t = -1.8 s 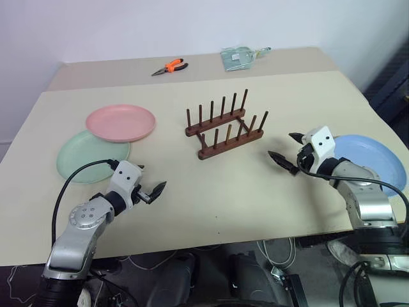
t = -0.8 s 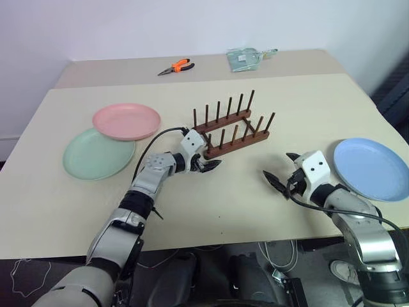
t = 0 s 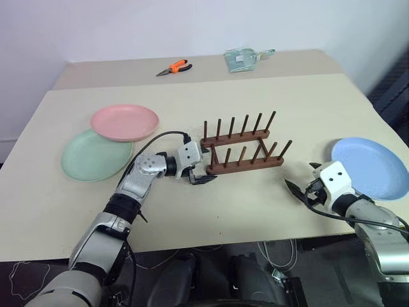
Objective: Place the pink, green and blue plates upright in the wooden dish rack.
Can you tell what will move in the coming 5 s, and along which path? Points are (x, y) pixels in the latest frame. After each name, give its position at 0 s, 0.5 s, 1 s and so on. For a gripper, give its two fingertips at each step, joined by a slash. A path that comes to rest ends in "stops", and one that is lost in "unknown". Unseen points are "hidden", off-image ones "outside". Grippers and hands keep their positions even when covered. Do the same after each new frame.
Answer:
wooden dish rack: (243, 146) (243, 140) (241, 132) (240, 130) (238, 129) stops
pink plate: (125, 122) (127, 123) (126, 124) (124, 124) (122, 123) (142, 100) (198, 70) (227, 63) (256, 57) (277, 63) (276, 91)
left gripper: (210, 151)/(217, 177) (213, 157)/(219, 170) (200, 153)/(205, 158) (135, 138)/(139, 144) (89, 126)/(91, 133) (111, 110)/(114, 114) (160, 79)/(162, 81) (185, 58)/(188, 61) (173, 99)/(185, 106) (177, 138)/(194, 152) (191, 151)/(206, 168)
right gripper: (284, 178)/(309, 163) (272, 166)/(286, 158) (260, 156)/(267, 150) (243, 161)/(255, 146) (229, 164)/(245, 142) (232, 146)/(252, 120) (224, 113)/(229, 122) (219, 101)/(218, 120) (249, 87)/(254, 89) (273, 79)/(281, 76) (279, 88)/(288, 86)

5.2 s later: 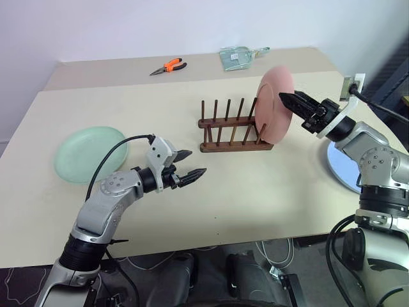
green plate: (91, 155) (90, 155) (93, 153) (107, 139) (145, 108) (187, 84) (229, 61) (248, 77) (245, 101) (248, 106) (249, 106)
left gripper: (192, 152)/(207, 169) (148, 131)/(171, 142) (40, 160)/(43, 173) (82, 147)/(85, 152) (100, 119)/(106, 123) (115, 120)/(128, 125) (131, 121)/(151, 128) (165, 138)/(184, 149) (175, 144)/(193, 157) (177, 144)/(195, 157) (184, 145)/(201, 159)
right gripper: (279, 93)/(291, 91) (289, 69)/(323, 43) (196, 155)/(206, 116) (197, 155)/(205, 118) (205, 142)/(214, 111) (219, 112)/(229, 94) (232, 82)/(243, 78) (241, 85)/(250, 86) (231, 93)/(257, 87) (301, 46)/(347, 27) (317, 133)/(340, 128)

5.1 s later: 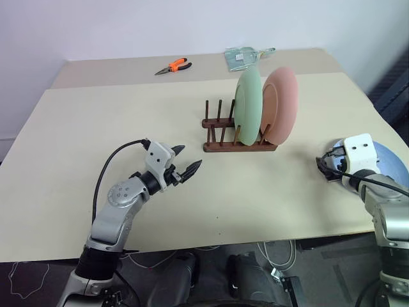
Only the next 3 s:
pink plate: (279, 106) (278, 106) (276, 104) (273, 104) (270, 104) (272, 104) (275, 105)
green plate: (249, 106) (248, 105) (245, 105) (242, 105) (239, 104) (241, 105) (244, 106)
blue plate: (371, 168) (359, 131) (291, 15) (208, 69) (208, 105) (210, 107) (213, 107)
left gripper: (185, 146)/(203, 160) (181, 144)/(198, 157) (158, 133)/(177, 145) (149, 135)/(168, 146) (151, 135)/(170, 147) (152, 139)/(171, 150) (145, 144)/(164, 154)
right gripper: (316, 158)/(333, 157) (330, 124)/(335, 123) (287, 7)/(294, 7) (207, 42)/(213, 41) (203, 70)/(213, 69) (224, 57)/(248, 53) (319, 100)/(349, 91)

